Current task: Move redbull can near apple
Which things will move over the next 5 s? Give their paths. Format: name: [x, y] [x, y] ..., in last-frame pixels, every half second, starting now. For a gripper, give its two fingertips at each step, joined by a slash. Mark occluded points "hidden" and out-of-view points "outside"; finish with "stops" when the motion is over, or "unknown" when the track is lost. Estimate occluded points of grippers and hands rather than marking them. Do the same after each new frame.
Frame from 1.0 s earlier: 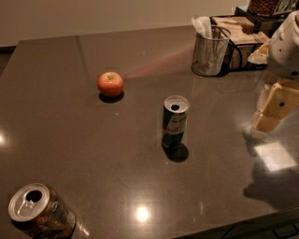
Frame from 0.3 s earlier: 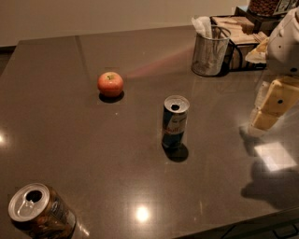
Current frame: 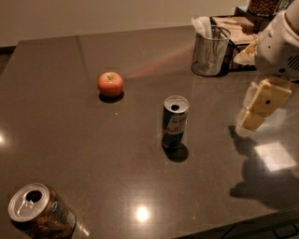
Red Bull can: [174, 123] [174, 123] [174, 123] [174, 123] [174, 123] [174, 123] [165, 110] [152, 94] [140, 82] [135, 79] [130, 79]
robot gripper with yellow fingers: [242, 133]/[235, 60] [217, 137]/[212, 66] [195, 142]/[191, 71] [179, 147]/[174, 77] [172, 140]/[169, 90] [168, 130]/[166, 102] [159, 114]/[158, 90] [146, 95]/[146, 74] [133, 81]/[134, 62] [128, 79]/[129, 61] [122, 80]/[124, 62]

